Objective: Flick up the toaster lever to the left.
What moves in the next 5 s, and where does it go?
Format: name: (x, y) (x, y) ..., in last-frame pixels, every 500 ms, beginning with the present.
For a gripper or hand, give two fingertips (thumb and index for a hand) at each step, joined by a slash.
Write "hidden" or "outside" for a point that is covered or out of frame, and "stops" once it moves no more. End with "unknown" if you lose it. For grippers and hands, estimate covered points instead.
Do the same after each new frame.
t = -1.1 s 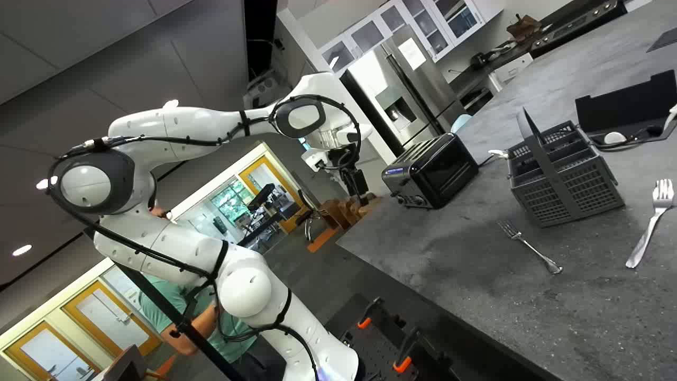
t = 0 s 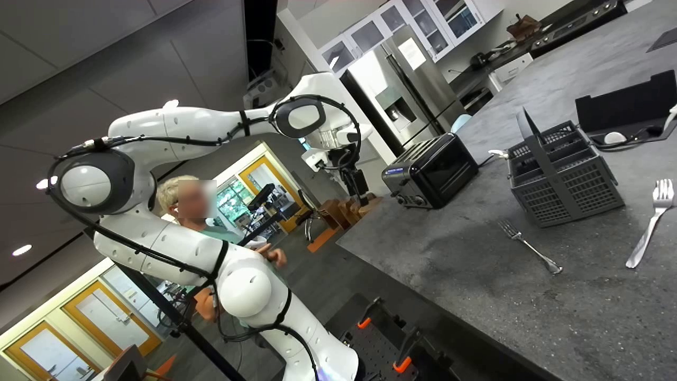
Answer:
human hand on the left: (263, 244)/(271, 246) (265, 237)/(273, 235) (265, 231)/(273, 228) (259, 238)/(267, 237) (254, 244)/(261, 247) outside outside outside (264, 247)/(272, 250) stops
human hand on the right: (275, 257)/(279, 268) (286, 274)/(291, 282) (295, 288)/(302, 294) (298, 288)/(304, 294) stops
gripper: (366, 203)/(354, 194) (364, 199)/(352, 191) (351, 196)/(342, 191) (352, 194)/(342, 191) (354, 192)/(344, 188) (362, 192)/(358, 190) (372, 191)/(372, 191) (381, 195)/(381, 195) (386, 203)/(386, 203) (387, 205)/(387, 205) (394, 202)/(394, 202)

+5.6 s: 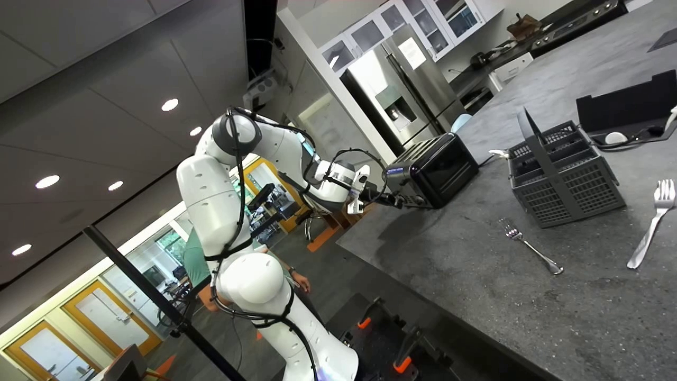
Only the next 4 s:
black toaster lever: (403, 202) (403, 202) (403, 202) (403, 202) (403, 202) (402, 196) (400, 187) stops
gripper: (400, 206)/(400, 206) (402, 206)/(402, 206) (405, 206)/(405, 206) (407, 205)/(407, 205) (408, 205)/(408, 205) (408, 205)/(408, 205) (404, 206)/(404, 206) (394, 203)/(393, 203) (382, 191)/(381, 191)

